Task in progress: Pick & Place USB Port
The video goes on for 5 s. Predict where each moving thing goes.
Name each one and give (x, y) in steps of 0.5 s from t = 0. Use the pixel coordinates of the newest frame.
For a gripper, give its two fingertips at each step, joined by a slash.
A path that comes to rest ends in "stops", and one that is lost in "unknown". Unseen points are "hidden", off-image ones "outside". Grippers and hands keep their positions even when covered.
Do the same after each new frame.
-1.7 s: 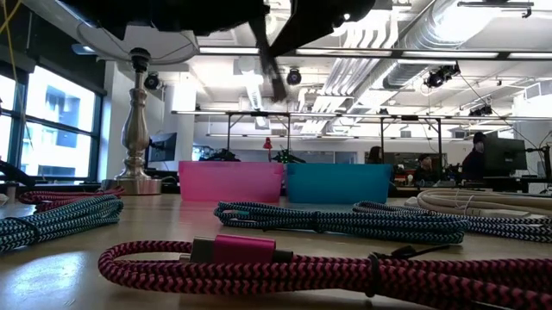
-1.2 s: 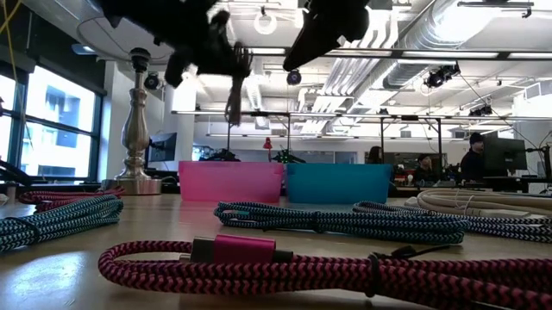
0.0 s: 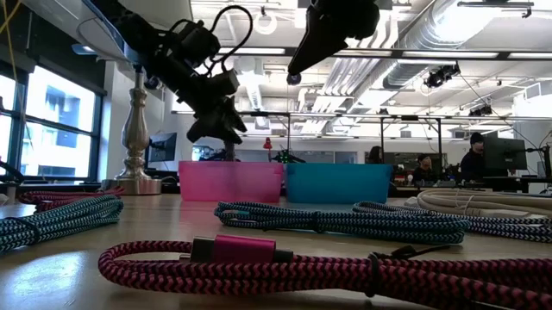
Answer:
dark braided cable: (229, 158) (215, 173) (212, 176) (212, 176) (212, 176) (212, 176) (212, 176) hidden hidden hidden hidden
pink plastic bin: (231, 182) (231, 182) (231, 182) (231, 182) (231, 182) (231, 182) (236, 182) (249, 182) stops
blue plastic bin: (338, 183) (338, 183) (338, 183) (338, 183) (338, 183) (338, 183) (342, 183) (354, 183) stops
robot's left gripper: (245, 132)/(241, 142) (263, 102)/(261, 109) (236, 78)/(230, 81) (185, 120)/(175, 119) (178, 138)/(170, 143) (168, 160)/(163, 165) (203, 164)/(200, 169) (218, 143)/(215, 148) (204, 141)/(200, 147) (200, 142)/(196, 148) (145, 148)/(135, 147)
robot's right gripper: (292, 72)/(292, 70) (297, 77)/(297, 74) (322, 97)/(321, 93) (322, 97)/(321, 94) (320, 97)/(320, 94) (319, 96)/(319, 94) (319, 96)/(319, 94) (319, 96)/(319, 94) (319, 96)/(319, 94) (320, 96)/(319, 95) (324, 99)/(323, 97)

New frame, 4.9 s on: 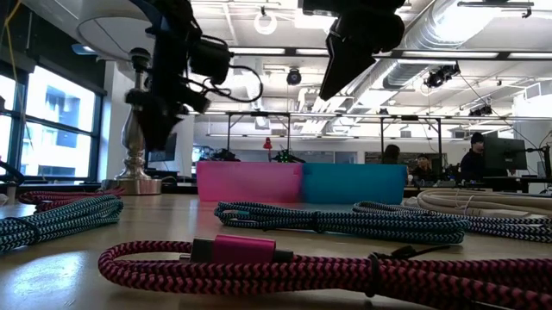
red braided cable: (69, 201) (69, 201) (69, 201) (69, 201) (69, 201) (69, 201) (69, 201) (109, 175) (158, 143) (207, 111) (244, 120)
robot's left gripper: (158, 150)/(149, 151) (120, 137)/(107, 133) (96, 115)/(92, 119) (66, 142)/(72, 151) (76, 159)/(87, 164) (80, 160)/(93, 164) (78, 180)/(91, 189) (83, 208)/(89, 215) (120, 188)/(120, 188) (211, 102)/(211, 102) (254, 123)/(254, 123)
robot's right gripper: (324, 99)/(323, 97) (328, 101)/(326, 99) (358, 110)/(353, 105) (366, 107)/(358, 101) (374, 104)/(363, 98) (383, 99)/(370, 93) (382, 98)/(370, 92) (386, 98)/(373, 92) (390, 97)/(377, 91) (405, 76)/(396, 68) (422, 31)/(415, 26)

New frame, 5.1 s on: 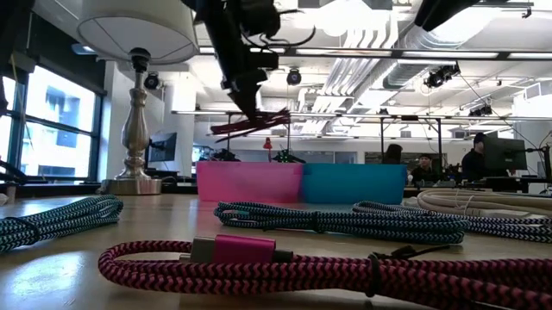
red braided cable: (251, 124) (249, 160) (248, 189) stops
white coiled cable: (487, 204) (487, 204) (487, 204) (487, 204) (487, 204) (487, 204) (487, 204) (487, 204) (487, 204) (465, 199) (405, 125)
robot's left gripper: (253, 125)/(253, 125) (259, 137)/(259, 137) (253, 138)/(253, 139) (260, 56)/(255, 54) outside outside outside outside outside outside outside
robot's right gripper: (424, 29)/(417, 24) (428, 53)/(423, 45) (419, 59)/(416, 51) (452, 67)/(444, 63) (527, 38)/(500, 52) outside/(531, 136) outside/(515, 186) outside/(524, 188) outside/(514, 220) (487, 214)/(484, 212) (420, 133)/(418, 132)

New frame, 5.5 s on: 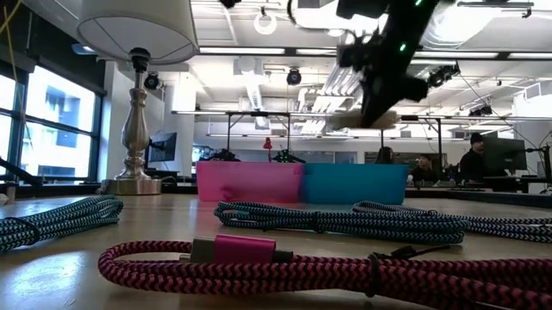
robot's left gripper: (237, 5)/(230, 9) (228, 30)/(219, 36) (226, 31)/(216, 37) (210, 35)/(198, 37) outside outside outside (103, 1)/(103, 1) (92, 15)/(92, 15) (92, 15)/(92, 15) (81, 20)/(81, 20)
robot's right gripper: (364, 127)/(363, 126) (356, 150)/(354, 148) (406, 143)/(392, 153) (465, 100)/(428, 124) (476, 50)/(434, 87) (454, 60)/(428, 93) (430, 166)/(428, 171) (423, 162)/(421, 170) (439, 148)/(428, 162) (450, 146)/(432, 168) (438, 180)/(430, 186)

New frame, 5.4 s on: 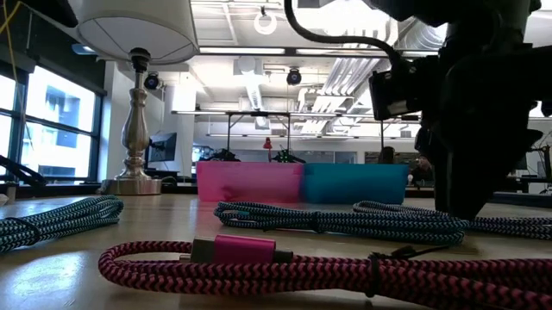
black-and-white braided cable: (460, 222) (435, 214) (419, 192) (378, 124) (347, 34) (332, 8) (322, 5) (317, 10) (311, 20) (294, 48) (265, 108)
robot's left gripper: (78, 20)/(78, 20) (92, 13)/(92, 13) outside (148, 6)/(147, 3) outside outside outside outside outside (294, 14)/(294, 13) (268, 94)/(269, 94)
robot's right gripper: (453, 236)/(442, 230) (431, 230)/(431, 229) (411, 190)/(411, 190) (383, 142)/(382, 141) (340, 29)/(340, 29) outside outside outside (306, 2)/(306, 2) outside outside

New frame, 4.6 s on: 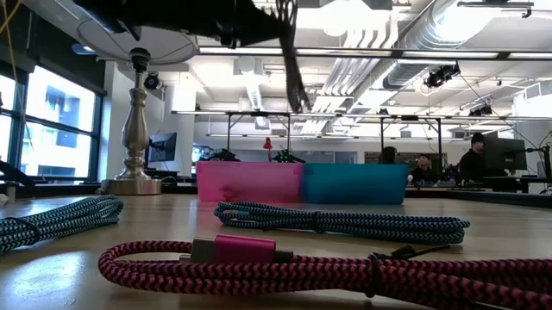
black-and-white braided cable: (291, 53) (259, 121) (261, 147) (265, 181) (266, 188) stops
teal braided cable: (341, 223) (341, 223) (341, 223) (341, 223) (341, 223) (341, 223) (341, 223) (341, 223) (337, 221) (326, 213) (321, 152)
robot's left gripper: (290, 32)/(290, 31) (263, 104)/(264, 104) (251, 136)/(258, 132) (259, 82)/(266, 77) (249, 35)/(241, 27) (241, 2)/outside (236, 4)/outside (229, 18)/(215, 9) (227, 22)/(213, 13) (219, 75)/(210, 68) (276, 55)/(267, 46)
robot's right gripper: outside outside outside (361, 9)/(359, 4) (370, 25)/(367, 19) (400, 46)/(385, 58) (381, 111)/(362, 128) (382, 178)/(363, 186) (390, 240)/(375, 238) (376, 229)/(375, 229) (382, 87)/(381, 87)

